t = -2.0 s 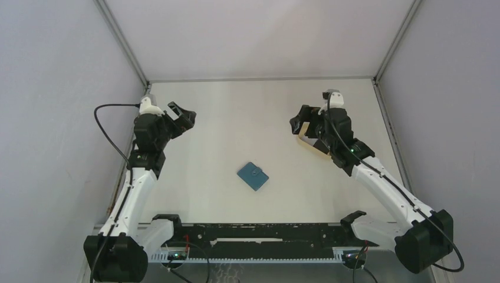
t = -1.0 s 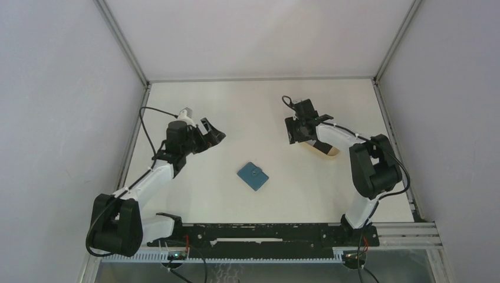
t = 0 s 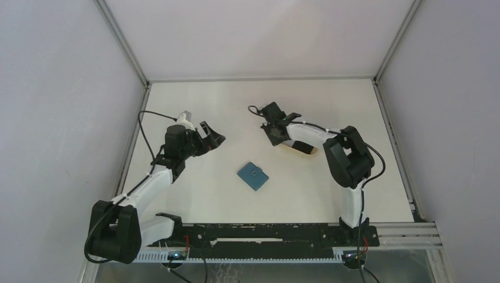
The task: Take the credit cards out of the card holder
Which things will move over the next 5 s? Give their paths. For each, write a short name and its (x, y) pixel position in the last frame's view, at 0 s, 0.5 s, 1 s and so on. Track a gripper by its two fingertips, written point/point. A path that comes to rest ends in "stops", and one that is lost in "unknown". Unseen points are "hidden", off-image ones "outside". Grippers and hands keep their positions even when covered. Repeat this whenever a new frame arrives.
beige oval tray: (298, 141) (276, 139) (267, 139) stops
robot's left gripper: (209, 144)/(223, 138) (199, 149)/(214, 139) (198, 157)/(212, 146) (211, 168)/(225, 159) (214, 170)/(229, 161) (224, 166)/(239, 158) (234, 163)/(247, 155) (237, 165)/(250, 158) (248, 166)/(249, 165) (247, 166)/(247, 166) (243, 168)/(243, 168)
robot's right gripper: (276, 142)/(276, 142) (244, 146)/(248, 142) (249, 151)/(261, 136) (252, 176)/(262, 165) (251, 171)/(257, 165) (252, 165)/(252, 165) (253, 172)/(253, 172) (257, 173)/(257, 173) (258, 170)/(258, 170) (273, 159)/(275, 158) (247, 179)/(253, 175)

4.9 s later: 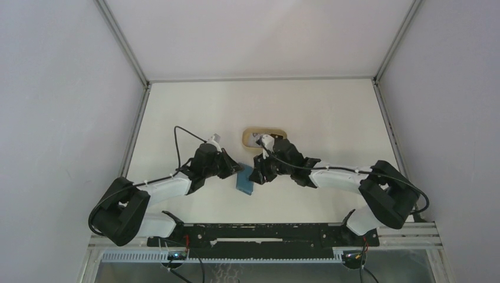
blue card holder: (246, 179) (245, 179) (246, 177) (250, 172) (252, 168) (250, 168) (249, 167) (250, 167) (255, 168) (262, 170) (266, 172)
robot's left gripper: (243, 168)/(243, 168) (242, 168)/(242, 168) (243, 167)/(243, 167) (246, 163)/(246, 163) (247, 158)/(247, 158) (245, 157)/(245, 157) (245, 157)/(245, 157) (245, 156)/(245, 156) (240, 159)/(245, 157) (237, 161)/(250, 155) (251, 167)/(261, 162)
robot's right gripper: (249, 177)/(255, 173) (246, 179)/(251, 176) (249, 176)/(249, 176) (267, 168)/(267, 168) (274, 164)/(275, 164) (262, 163)/(267, 163) (264, 168)/(267, 168) (262, 170)/(262, 170) (268, 166)/(268, 166) (275, 164)/(275, 164) (275, 160)/(275, 160)

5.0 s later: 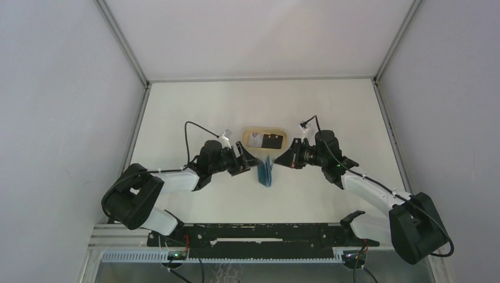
blue card holder: (266, 172) (270, 172) (274, 173) (276, 173) (278, 173) (279, 174) (278, 175) (278, 175) (279, 173) (283, 173) (287, 174)
light grey credit card: hidden hidden hidden (268, 171) (270, 173) (272, 174) (272, 174) (270, 174) (272, 173) (278, 172) (282, 173)
robot's left gripper: (251, 167)/(261, 162) (254, 173)/(261, 170) (255, 170)/(260, 167) (256, 171)/(261, 169) (260, 174)/(260, 174) (260, 171)/(260, 171) (258, 176)/(258, 176) (258, 175)/(258, 175) (259, 174)/(259, 174) stops
robot's right gripper: (275, 160)/(275, 160) (277, 161)/(277, 161) (292, 170)/(292, 170) (290, 170)/(290, 170) (287, 168)/(287, 168) (281, 171)/(293, 172) (268, 172)/(280, 173) (267, 170)/(276, 172) (273, 172)/(273, 172) (285, 171)/(285, 171) (286, 172)/(287, 173)

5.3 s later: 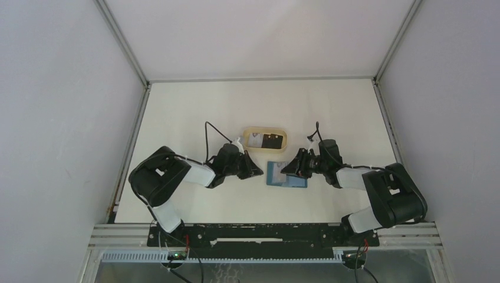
robot's right gripper: (282, 170)/(285, 172) (276, 172)/(279, 174) (273, 171)/(276, 173) (279, 162)/(282, 164) (281, 168)/(282, 168) (288, 171)/(288, 171) (285, 174)/(286, 175) (283, 174)/(283, 174) (284, 169)/(285, 170) (274, 172)/(279, 174) (272, 174)/(272, 174)

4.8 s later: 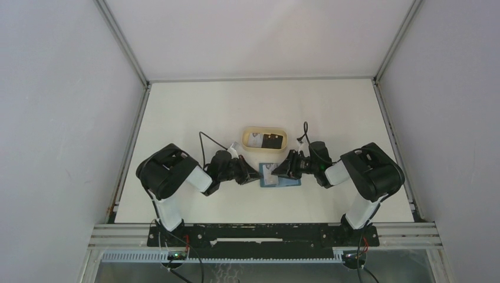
blue card holder: (280, 174) (280, 174) (280, 174) (279, 174) (267, 175) (260, 176) (257, 177) (255, 177) (253, 177) stops
light grey credit card: (270, 174) (270, 173) (279, 171) (280, 154) (265, 134) (258, 134) (255, 134) (250, 135) stops
robot's left gripper: (262, 176)/(262, 176) (263, 175)/(263, 175) (263, 175)/(263, 175) (261, 175)/(261, 175) (250, 176)/(250, 176) (241, 177)/(241, 177) (239, 177)/(239, 177) (237, 177)/(237, 177) stops
robot's right gripper: (272, 172)/(275, 173) (272, 173)/(272, 173) (281, 172)/(281, 172) (283, 157)/(283, 157) (268, 136)/(268, 136) (257, 133)/(257, 133) (255, 135)/(255, 135) (250, 138)/(250, 138) (250, 139)/(250, 139) (250, 141)/(250, 141) (246, 141)/(257, 144)

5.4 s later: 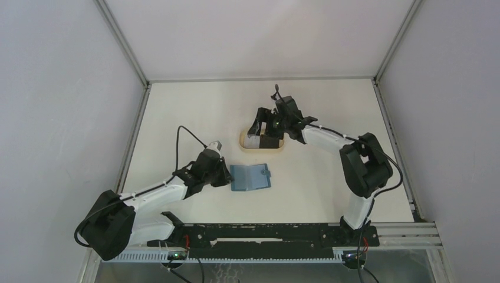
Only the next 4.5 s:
robot's right gripper: (250, 133)/(265, 135) (247, 145)/(264, 142) (240, 168)/(257, 162) (232, 165)/(249, 159) (232, 168)/(249, 162) (238, 171)/(256, 164) (248, 172)/(266, 162) (264, 168)/(282, 159) (266, 154)/(286, 148) (246, 167)/(260, 160)

